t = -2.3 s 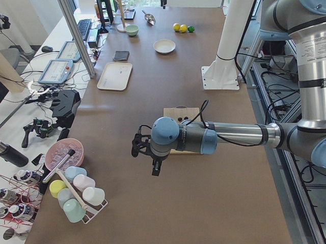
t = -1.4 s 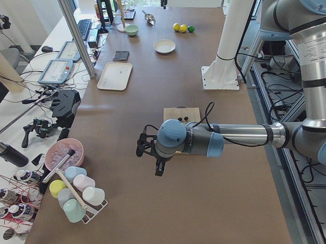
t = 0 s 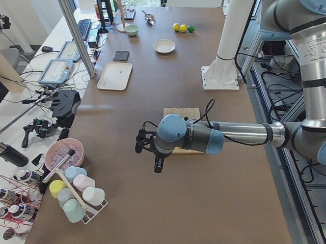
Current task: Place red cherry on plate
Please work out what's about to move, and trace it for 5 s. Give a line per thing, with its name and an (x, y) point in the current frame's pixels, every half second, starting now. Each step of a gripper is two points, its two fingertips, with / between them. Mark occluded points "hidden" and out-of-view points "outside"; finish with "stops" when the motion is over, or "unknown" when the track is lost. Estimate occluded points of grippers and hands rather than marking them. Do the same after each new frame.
cream round plate: (165, 46) (165, 46) (165, 46) (165, 46) (165, 46) (165, 46) (164, 47) (163, 47) (162, 48) (161, 55) (161, 64)
robot's left gripper: (156, 167)/(160, 149) (156, 167)/(159, 148) (156, 167)/(160, 148) (156, 166)/(160, 147) (156, 164)/(160, 146) (157, 165)/(161, 147) (157, 165)/(161, 147) (157, 165)/(161, 147) (157, 164)/(160, 146) (158, 149)/(157, 132) (164, 134)/(163, 120)
robot's right gripper: (166, 8)/(165, 4) (167, 8)/(164, 5) (167, 8)/(165, 6) (168, 9)/(165, 7) (165, 17)/(162, 15) (164, 30)/(162, 27) (164, 40)/(163, 37) (164, 42)/(164, 41) (163, 43)/(163, 42) (161, 46)/(161, 46) (164, 59)/(164, 59)

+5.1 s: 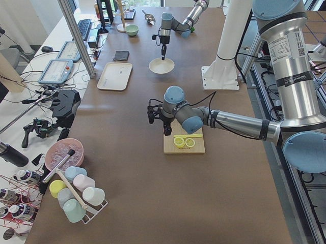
cream round plate: (161, 66) (163, 70) (165, 73) stops
pair of dark red cherries: hidden hidden (183, 119) (183, 119) (183, 119) (183, 118) (179, 106) (176, 94) (173, 83) (170, 80) (168, 77)
robot's left gripper: (165, 133)/(163, 120) (170, 124)/(167, 112) (173, 121)/(171, 111) (178, 122)/(176, 112) (180, 123)/(179, 116) (180, 122)/(179, 118) (179, 119)/(179, 118) (176, 106)/(176, 105) (169, 83)/(169, 82) (166, 75)/(165, 74) (165, 74)/(165, 74)
robot's right gripper: (164, 60)/(164, 60) (166, 65)/(167, 65) (168, 68)/(168, 67) (167, 68)/(168, 67) (167, 68)/(168, 65) (166, 64)/(167, 62) (159, 43)/(161, 42) (159, 33)/(161, 32) (163, 26)/(164, 25) (167, 23)/(167, 22) (168, 23)/(168, 21)

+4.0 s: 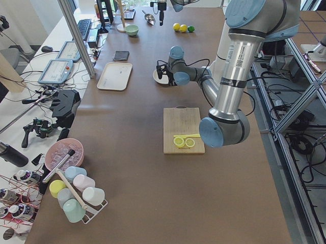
pair of dark red cherries: (173, 83) (170, 80) (168, 77) (166, 75) stops
robot's left gripper: (170, 85)/(170, 84) (166, 75)/(165, 74) (165, 74)/(165, 74) (165, 75)/(164, 72) (163, 78)/(161, 68) (150, 94)/(153, 85) (139, 134)/(146, 122) (144, 159)/(152, 143) (145, 163)/(152, 147) (145, 162)/(151, 147) (147, 155)/(153, 139)
robot's right gripper: (163, 26)/(164, 25) (167, 23)/(167, 22) (168, 23)/(168, 21) (168, 22)/(168, 21) (166, 22)/(166, 20) (166, 19)/(165, 17) (165, 16)/(164, 13) (165, 13)/(163, 10) (163, 11)/(161, 7) stops

